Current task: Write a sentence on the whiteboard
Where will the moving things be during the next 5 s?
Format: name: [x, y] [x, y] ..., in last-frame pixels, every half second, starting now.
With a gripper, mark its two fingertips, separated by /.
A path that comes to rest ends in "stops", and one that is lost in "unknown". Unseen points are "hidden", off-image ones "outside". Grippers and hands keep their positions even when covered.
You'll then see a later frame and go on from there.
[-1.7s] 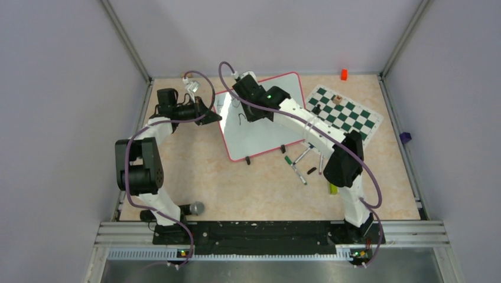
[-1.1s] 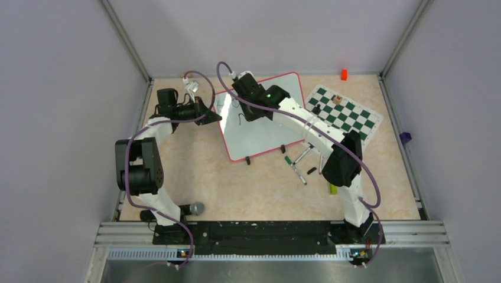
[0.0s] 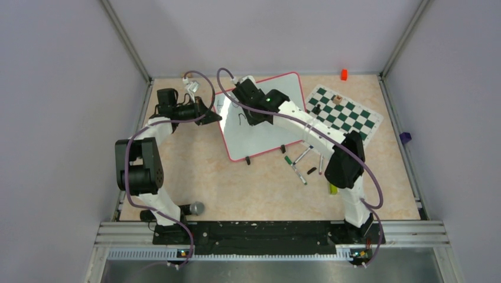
robot's right gripper: [255, 118]/[257, 118] [257, 112]/[258, 111] [258, 113]/[260, 113] [263, 121]/[264, 120] [260, 108]/[261, 108] [266, 114]/[268, 113] [268, 116]/[269, 115] [268, 112]/[270, 112] [266, 114]/[268, 114] [269, 113]/[270, 112] [271, 111]/[272, 110]

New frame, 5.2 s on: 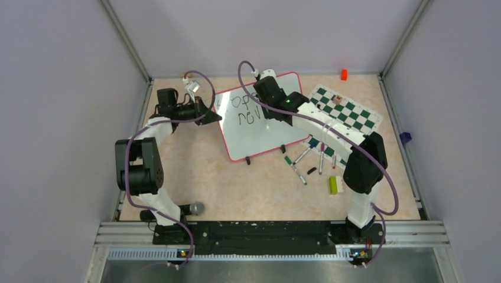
robot's right gripper: [270, 110]/[272, 109] [268, 109]/[270, 108] [265, 112]/[267, 111] [267, 115]/[269, 114] [272, 115]/[273, 115] [278, 108]/[280, 108] [286, 115]/[288, 115] [296, 115]/[298, 115] [292, 118]/[294, 117] [292, 119]/[294, 119] [286, 111]/[287, 110]

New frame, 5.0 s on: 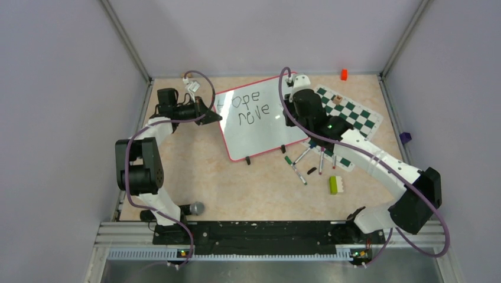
robot's right gripper: [286, 111]/[287, 110] [292, 118]/[294, 117] [299, 121]/[301, 121] [293, 111]/[295, 111] [279, 101]/[281, 101] [277, 106]/[279, 105] [278, 109]/[280, 108] [277, 106]/[279, 106] [279, 110]/[280, 109] stops

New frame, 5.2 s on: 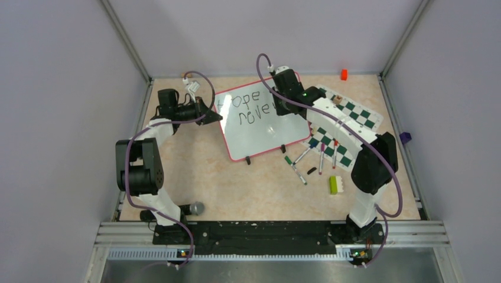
robot's right gripper: [280, 109]/[281, 109] [280, 105]/[282, 104] [283, 103]/[285, 103] [277, 124]/[279, 123] [275, 124]/[276, 123] [275, 126]/[276, 126] [267, 132]/[269, 131] [247, 140]/[248, 139] stops

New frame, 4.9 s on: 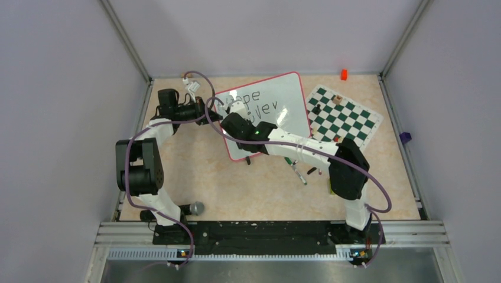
robot's right gripper: [244, 138]/[245, 137] [242, 141]/[243, 140] [248, 145]/[249, 145] [245, 148]/[247, 147] [249, 141]/[251, 140] [251, 136]/[253, 135] [250, 137]/[251, 137] [249, 138]/[250, 137] [251, 146]/[253, 145] [254, 142]/[255, 142] [252, 137]/[253, 137]

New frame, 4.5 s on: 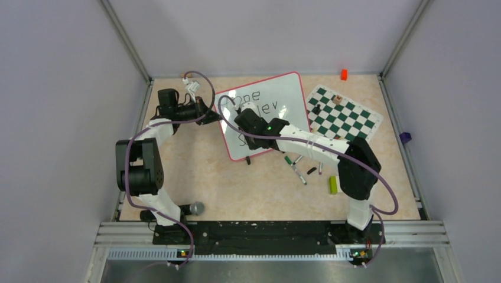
robot's right gripper: [253, 141]/[255, 141] [252, 138]/[253, 137] [255, 143]/[256, 142] [257, 142]/[258, 141] [255, 134]/[256, 134] [257, 132]/[259, 131] [259, 133]/[260, 132] [263, 141]/[264, 140] [259, 135]/[260, 134] [261, 132]/[262, 132] [272, 126]/[274, 125]

